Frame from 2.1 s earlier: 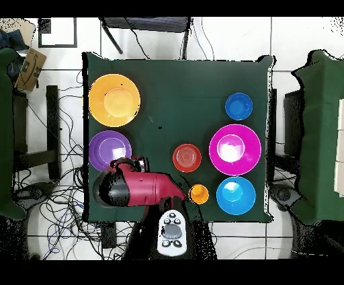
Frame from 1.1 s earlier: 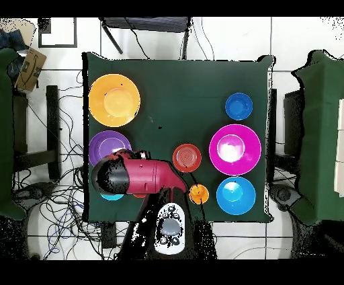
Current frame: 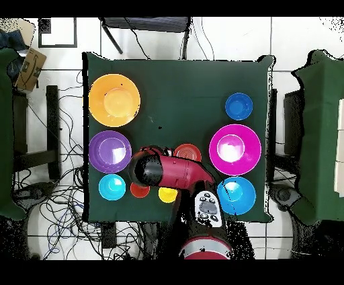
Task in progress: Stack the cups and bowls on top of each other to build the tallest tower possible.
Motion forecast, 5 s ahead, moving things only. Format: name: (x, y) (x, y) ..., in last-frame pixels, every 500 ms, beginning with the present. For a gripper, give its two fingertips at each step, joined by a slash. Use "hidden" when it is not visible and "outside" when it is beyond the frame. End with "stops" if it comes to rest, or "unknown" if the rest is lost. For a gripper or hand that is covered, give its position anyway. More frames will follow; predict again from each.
gripper: (156, 148)/(166, 149) (156, 148)/(166, 148) (159, 148)/(169, 149) (164, 142)/(174, 143) (164, 142)/(174, 142) (165, 146)/(175, 146) (168, 148)/(178, 147) (170, 147)/(180, 146) (170, 143)/(180, 143) (169, 137)/(179, 136) (169, 135)/(180, 135)

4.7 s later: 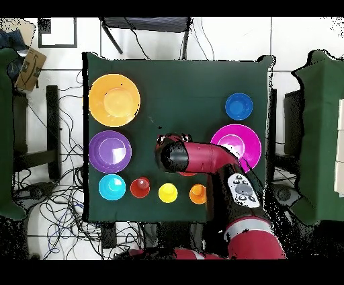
small red bowl: (189, 161) hidden hidden (189, 161) (189, 161) (191, 161) (190, 160) (189, 160) (189, 159) (187, 156) (185, 149)
gripper: (169, 135)/(180, 135) (170, 136)/(180, 136) (173, 144)/(183, 143) (173, 154)/(182, 153) (173, 161)/(182, 160) (178, 161)/(178, 161) (177, 158)/(177, 158) (177, 156)/(177, 156) (176, 152)/(176, 152) (176, 149)/(176, 149) (174, 143)/(174, 143)

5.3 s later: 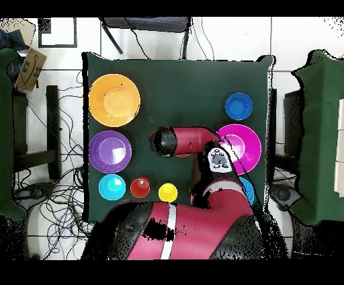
small red bowl: (183, 143) (181, 136) (180, 134) stops
gripper: (171, 136)/(171, 136) (167, 130)/(167, 130) (167, 129)/(167, 129) (163, 128)/(172, 126) (163, 128)/(172, 127) (161, 128)/(170, 126) (157, 126)/(167, 125) (153, 131)/(163, 130) (146, 148)/(157, 148) (140, 163)/(151, 163) (133, 163)/(144, 163)

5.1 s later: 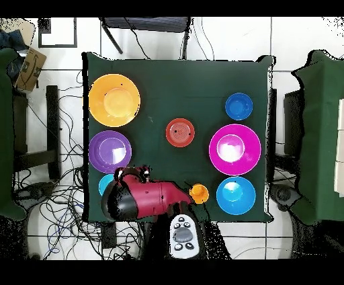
gripper: (132, 164)/(143, 164) (131, 168)/(141, 168) (142, 166)/(153, 167) (153, 163)/(164, 165) (157, 166)/(168, 167) (168, 169)/(179, 170) (168, 176)/(178, 176) (167, 186)/(177, 186) (172, 194)/(182, 194) (171, 192)/(181, 192) (171, 190)/(181, 190)

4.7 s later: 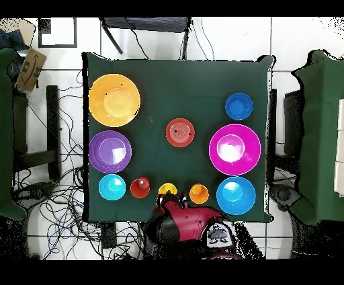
yellow cup: (168, 193) (168, 193) (168, 193) (168, 193) (169, 193) (163, 195) (163, 189) (160, 182) (153, 165) (156, 139) (158, 128)
gripper: (170, 190)/(180, 190) (172, 192)/(182, 191) (172, 195)/(182, 194) (170, 196)/(180, 195) (169, 196)/(178, 195) (172, 196)/(173, 196) (172, 189)/(172, 189) (170, 182)/(170, 182) (165, 162)/(165, 162) (167, 135)/(167, 135) (169, 125)/(169, 125)

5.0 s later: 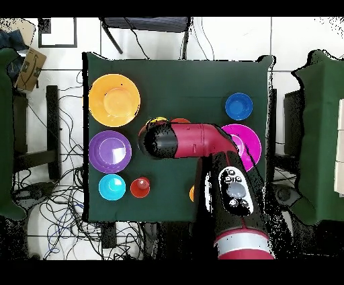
small red bowl: (180, 132) hidden (180, 132) (180, 132) (185, 133) (180, 140) (177, 144) stops
yellow cup: (158, 129) (159, 127) hidden (184, 138) (185, 142) (175, 145) (169, 147) (169, 147) (170, 148) (171, 148) (176, 148)
gripper: (169, 125)/(169, 125) (170, 126)/(170, 126) (182, 131)/(182, 131) (196, 137)/(196, 137) (195, 142)/(195, 142) (183, 145)/(183, 145) (178, 146)/(178, 146) (178, 146)/(178, 146) (179, 147)/(179, 147) (180, 147)/(180, 147) (184, 148)/(184, 148)

